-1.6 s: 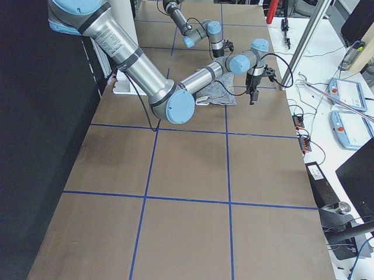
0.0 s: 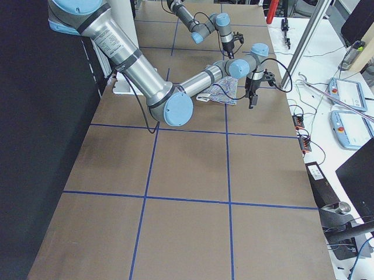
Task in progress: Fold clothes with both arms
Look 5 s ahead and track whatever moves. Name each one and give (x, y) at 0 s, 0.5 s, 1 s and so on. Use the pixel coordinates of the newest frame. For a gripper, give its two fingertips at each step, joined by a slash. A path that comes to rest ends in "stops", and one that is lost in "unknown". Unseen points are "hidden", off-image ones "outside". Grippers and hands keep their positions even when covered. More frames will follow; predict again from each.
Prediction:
robot's left gripper: (232, 66)/(232, 66) (234, 64)/(235, 67) (235, 56)/(238, 62) (236, 46)/(238, 52) (236, 39)/(238, 45) stops
robot's right gripper: (247, 98)/(250, 108) (247, 98)/(251, 109) (247, 94)/(249, 105) (239, 87)/(241, 98) (230, 81)/(231, 92) (228, 83)/(228, 92) (226, 88)/(227, 94) (225, 89)/(226, 94) (227, 92)/(227, 92) (234, 93)/(234, 93) (236, 90)/(237, 97)

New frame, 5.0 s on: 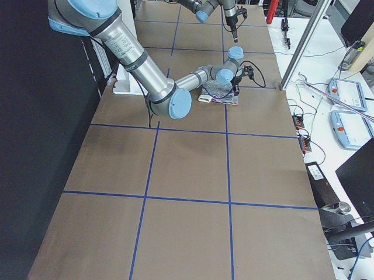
robot's left gripper: (235, 37)/(236, 43) (237, 23)/(237, 29) outside/(228, 5) outside outside outside outside/(209, 0) outside/(208, 1) stops
robot's right gripper: (235, 90)/(236, 96) (244, 98)/(247, 110) (244, 138)/(250, 155) (222, 173)/(225, 193) (217, 175)/(220, 195) (215, 173)/(218, 194) (211, 180)/(214, 200) stops

